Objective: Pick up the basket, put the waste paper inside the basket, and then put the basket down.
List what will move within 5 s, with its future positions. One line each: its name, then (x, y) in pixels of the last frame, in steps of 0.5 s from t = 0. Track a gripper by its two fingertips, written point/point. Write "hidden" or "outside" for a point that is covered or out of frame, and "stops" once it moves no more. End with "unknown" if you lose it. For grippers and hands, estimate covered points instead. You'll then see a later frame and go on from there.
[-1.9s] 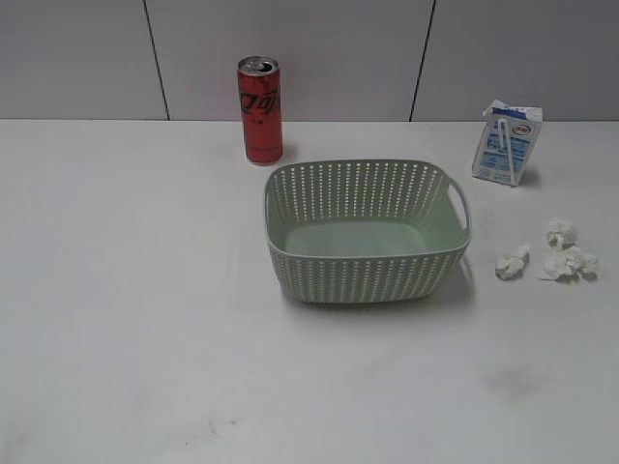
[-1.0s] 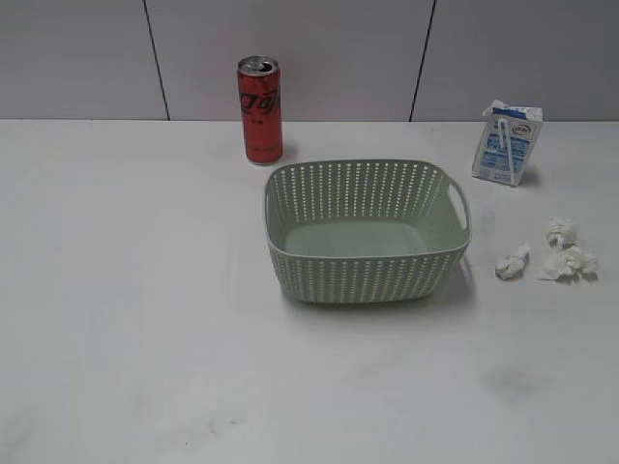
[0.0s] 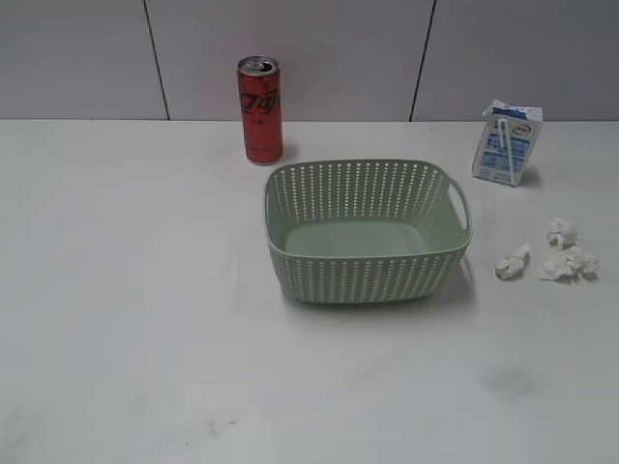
green perforated plastic basket: (367, 232) (367, 232) (367, 232) (367, 232) (367, 232) (354, 240) (306, 235) (268, 239) stops
robot's left gripper: outside outside (92, 88)/(148, 94) (222, 163)/(269, 171) (255, 217)/(299, 218) (272, 232)/(277, 232) (228, 199)/(228, 199) (175, 229)/(175, 229) (178, 230)/(178, 230) stops
robot's right gripper: outside outside outside outside outside outside outside outside outside (502, 236)/(552, 237) (483, 258)/(532, 257)

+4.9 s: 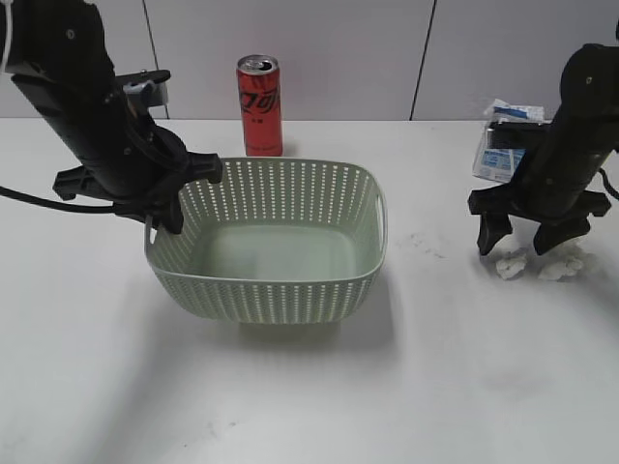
small oblong white paper wad: (513, 263) (503, 263) (426, 265) (295, 269) (270, 267) (262, 271) (261, 271) (261, 271) (260, 271) (256, 273) (250, 276)
large crumpled white paper wad: (571, 264) (571, 264) (571, 264) (571, 264) (571, 264) (572, 265) (534, 265) (434, 264) (333, 263) (292, 264) (289, 268)
robot's right gripper: (484, 252)/(533, 252) (500, 268)/(511, 268) (426, 139)/(429, 139) (282, 159)/(329, 146) (487, 156)/(543, 149) (547, 240)/(602, 237) (543, 278)/(579, 277) (508, 241)/(516, 240) (296, 127)/(310, 124) (337, 127)/(388, 107) (536, 165)/(590, 162)

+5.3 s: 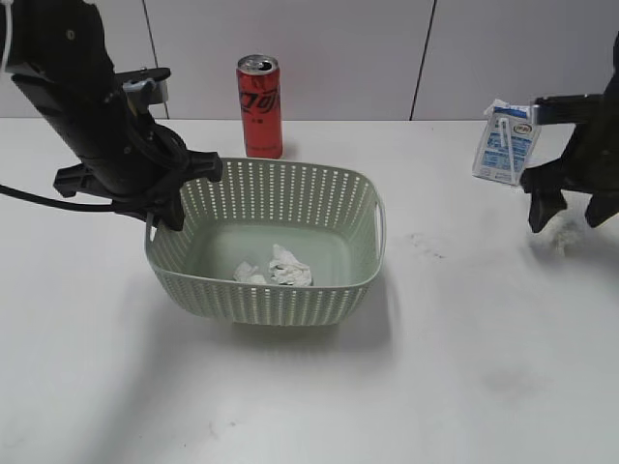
green perforated plastic basket: (265, 241) (265, 242) (265, 243) (260, 241) (251, 238) (246, 237) (253, 236) stops
small oblong white paper wad: (250, 276) (249, 277) (249, 278) (252, 275) (257, 268) (256, 263) (261, 262) stops
large crumpled white paper wad: (289, 268) (289, 269) (289, 269) (298, 263) (316, 251) (319, 247) (326, 246) stops
small round white paper wad: (562, 233) hidden hidden hidden hidden (223, 273) (229, 273) stops
robot's left gripper: (180, 227)/(184, 227) (179, 228)/(183, 228) (179, 228)/(183, 228) (179, 229)/(183, 228) (180, 217)/(184, 217) (152, 246)/(187, 242) (19, 123)/(85, 117) outside outside stops
robot's right gripper: (539, 227)/(588, 222) (553, 248)/(560, 247) (448, 141)/(450, 140) (298, 207)/(349, 183) (465, 115)/(523, 102) outside outside outside stops

